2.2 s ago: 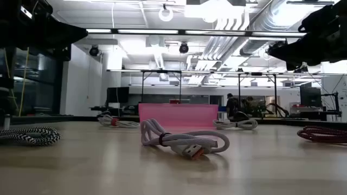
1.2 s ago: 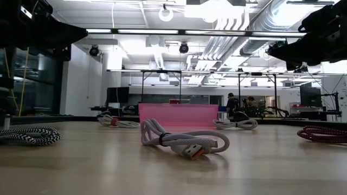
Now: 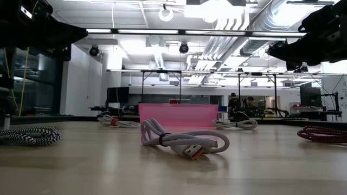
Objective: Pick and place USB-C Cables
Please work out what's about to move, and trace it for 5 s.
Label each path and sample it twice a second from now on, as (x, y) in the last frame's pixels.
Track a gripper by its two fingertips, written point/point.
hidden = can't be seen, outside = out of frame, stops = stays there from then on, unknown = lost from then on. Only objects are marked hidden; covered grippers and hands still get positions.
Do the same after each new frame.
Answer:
robot's right gripper: (270, 54)/(270, 54) (270, 55)/(270, 55) (270, 54)/(270, 54) (270, 54)/(270, 54) (270, 54)/(270, 54) (267, 47)/(267, 49) (268, 2)/(267, 9) (244, 33)/(244, 34) (238, 76)/(237, 76) (236, 99)/(234, 99) (237, 117)/(234, 117)

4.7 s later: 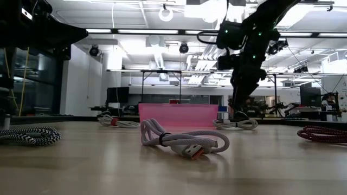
white coiled cable with black tie: (235, 124) (235, 124) (235, 124) (235, 124) (229, 115) (197, 74) (178, 47) (182, 78) (186, 101) hidden hidden
robot's right gripper: (235, 108)/(233, 108) (238, 122)/(235, 121) (237, 125)/(234, 124) (238, 129)/(236, 128) (236, 125)/(235, 125) (193, 72)/(193, 72) (174, 42)/(174, 42) (184, 86)/(185, 86) (188, 107)/(188, 107) (189, 112)/(190, 112) (191, 113)/(192, 113)

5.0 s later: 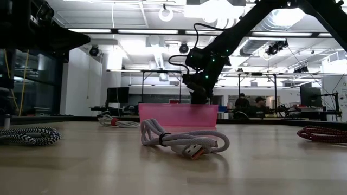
robot's left gripper: (90, 40)/(90, 40) (90, 39)/(90, 39) (89, 25)/(86, 21) (90, 15)/(87, 10) (89, 32)/(83, 29) (60, 43)/(50, 38) (23, 75)/(8, 70) outside outside (10, 110)/outside (17, 121)/outside
robot's right gripper: (191, 113)/(192, 113) (188, 106)/(190, 106) (183, 73)/(186, 74) (185, 46)/(188, 47) (187, 46)/(189, 48) (188, 47)/(190, 48) (188, 47)/(190, 49) (189, 49)/(192, 50) stops

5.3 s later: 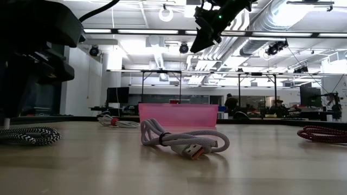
black-and-white braided cable: (26, 136) (36, 124) (45, 113) (73, 94) (127, 63) (154, 59) (161, 73) (169, 86) (170, 98) (170, 98) hidden
robot's left gripper: (20, 120)/(2, 118) (13, 146)/outside (17, 150)/(16, 151) (96, 81)/(96, 81) (145, 51)/(145, 51) (164, 49)/(164, 49) (171, 73)/(171, 73) (171, 86)/(172, 86) (170, 98)/(170, 98) (171, 98)/(171, 98) (170, 90)/(170, 91)
robot's right gripper: (191, 51)/(193, 52) (191, 51)/(193, 52) (191, 51)/(193, 52) (190, 51)/(192, 51) (190, 44)/(193, 45) (199, 44)/(202, 45) (201, 47)/(204, 48) stops

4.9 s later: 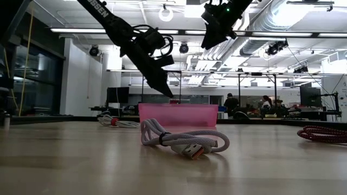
dark red braided cable: (327, 135) (327, 135) (327, 135) (327, 135) (327, 135) (327, 135) (327, 135) (326, 134) (325, 133) (277, 104) (212, 73)
robot's left gripper: (170, 94)/(171, 95) (166, 60)/(167, 60) (161, 35)/(162, 35) (152, 47)/(152, 47) (152, 47)/(151, 46) (148, 50)/(148, 49) (148, 50)/(148, 49) (148, 50)/(148, 49) (148, 50)/(148, 49) (141, 55)/(141, 55) (138, 57)/(138, 57)
robot's right gripper: (202, 48)/(205, 49) (217, 44)/(219, 46) (254, 43)/(256, 47) (301, 41)/(295, 48) (336, 54)/(318, 64) outside/(346, 96) outside outside outside (279, 108)/(279, 108) (202, 73)/(202, 73)

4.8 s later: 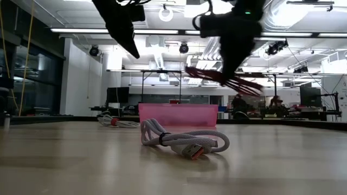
dark red braided cable: (225, 81) (191, 61) (190, 77) (188, 93) (186, 98) hidden hidden hidden hidden hidden hidden
robot's left gripper: (138, 57)/(138, 57) (138, 57)/(138, 57) (138, 57)/(138, 57) (137, 58)/(138, 57) (137, 58)/(137, 58) (133, 61)/(133, 61) (131, 64)/(130, 65) (120, 80)/(115, 82) (119, 104)/(112, 105) (120, 117)/(112, 119) (117, 127)/(112, 128)
robot's right gripper: (223, 85)/(223, 85) (189, 64)/(189, 64) (182, 69)/(182, 69) (186, 97)/(186, 97) (186, 100)/(186, 101) (185, 100)/(187, 100) (180, 74)/(183, 76) (186, 55)/(188, 56) stops

